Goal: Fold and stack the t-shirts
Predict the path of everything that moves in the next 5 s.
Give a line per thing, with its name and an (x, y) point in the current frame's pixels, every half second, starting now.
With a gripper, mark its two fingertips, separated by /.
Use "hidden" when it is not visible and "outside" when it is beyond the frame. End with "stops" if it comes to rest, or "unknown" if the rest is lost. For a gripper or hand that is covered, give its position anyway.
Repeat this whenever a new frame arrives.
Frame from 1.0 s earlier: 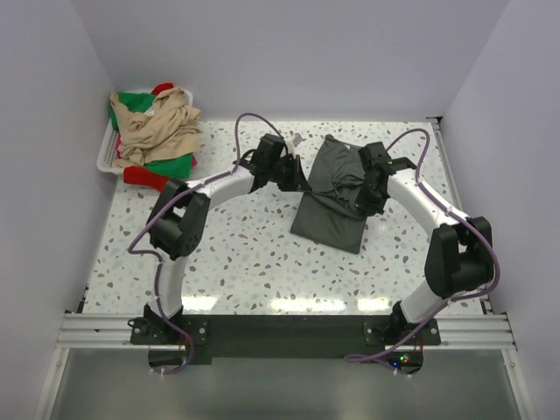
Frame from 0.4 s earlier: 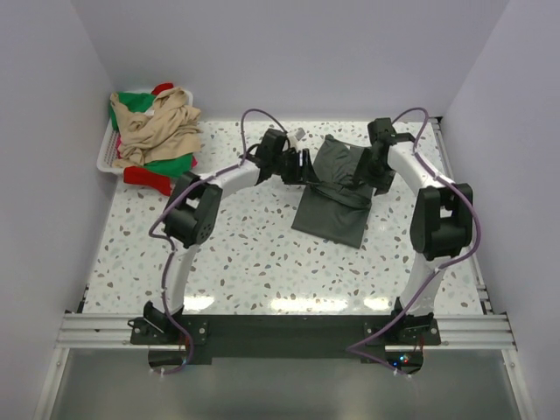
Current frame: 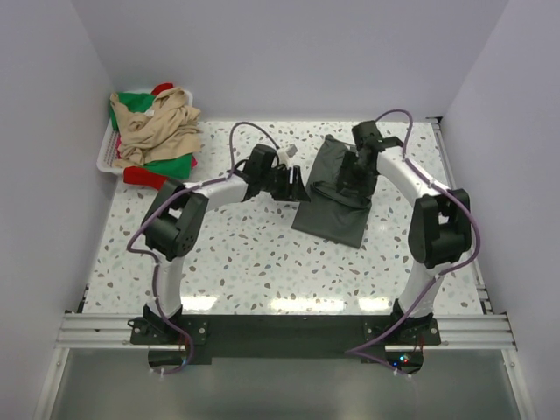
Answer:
dark grey t-shirt: (337, 193) (337, 193) (337, 193) (335, 193) (335, 192) (335, 192) (335, 192) (335, 192) (336, 192) (331, 192) (315, 223)
robot's left gripper: (299, 200)/(310, 200) (309, 217)/(319, 219) (308, 226)/(317, 228) (295, 215)/(308, 219) (285, 210)/(299, 213) (283, 219)/(295, 222) (282, 221)/(293, 224) (286, 222)/(294, 223) (292, 225)/(292, 225) (288, 205)/(288, 205) (265, 245)/(265, 245)
robot's right gripper: (339, 190)/(357, 196) (326, 208)/(343, 213) (335, 198)/(351, 203) (337, 178)/(353, 183) (337, 199)/(354, 204) (344, 243)/(357, 248) (344, 245)/(352, 249) (344, 246)/(351, 249) (346, 246)/(346, 246) (350, 230)/(350, 230) (343, 265)/(343, 265)

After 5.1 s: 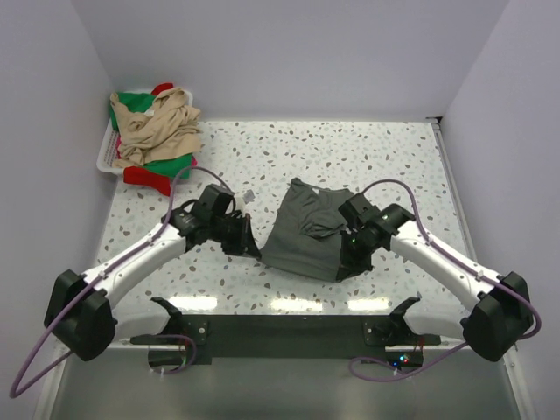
dark grey t-shirt: (311, 232) (306, 237) (301, 242) (302, 237) (304, 230) (304, 229) (304, 229) (310, 228) (318, 227) (363, 223) (410, 220)
robot's left gripper: (260, 256)/(260, 256) (253, 269)/(253, 269) (263, 243)/(263, 243) (265, 223)/(265, 223) (264, 198)/(273, 195) (255, 196)/(271, 190) (258, 218)/(272, 214) (261, 222)/(271, 219) (261, 220)/(276, 217) (256, 216)/(272, 213) (255, 215)/(271, 212)
robot's right gripper: (340, 277)/(340, 277) (337, 290)/(337, 290) (341, 263)/(341, 263) (341, 237)/(341, 237) (333, 208)/(341, 211) (323, 193)/(348, 202) (325, 229)/(349, 238) (318, 229)/(337, 236) (332, 234)/(332, 234) (394, 219)/(394, 219) (443, 211)/(443, 211)

